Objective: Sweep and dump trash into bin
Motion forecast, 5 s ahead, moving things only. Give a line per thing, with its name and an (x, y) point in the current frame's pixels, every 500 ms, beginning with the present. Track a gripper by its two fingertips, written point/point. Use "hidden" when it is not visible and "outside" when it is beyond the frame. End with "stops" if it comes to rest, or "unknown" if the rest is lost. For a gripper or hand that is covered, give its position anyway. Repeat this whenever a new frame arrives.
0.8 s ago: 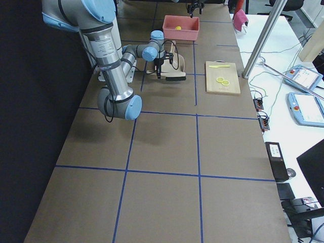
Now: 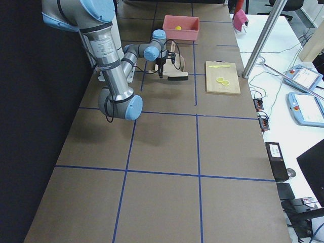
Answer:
beige hand brush with black bristles: (172, 76) (177, 87) (177, 101) (171, 123) (164, 144) (162, 148) stops
robot's right gripper: (161, 76)/(161, 78) (167, 82)/(167, 84) (166, 101)/(166, 104) (155, 124)/(155, 128) (151, 143)/(151, 147) (148, 151)/(148, 155) (151, 148)/(151, 155) (156, 144)/(155, 159) (162, 148)/(162, 165) (165, 146)/(164, 164) (165, 146)/(164, 164)

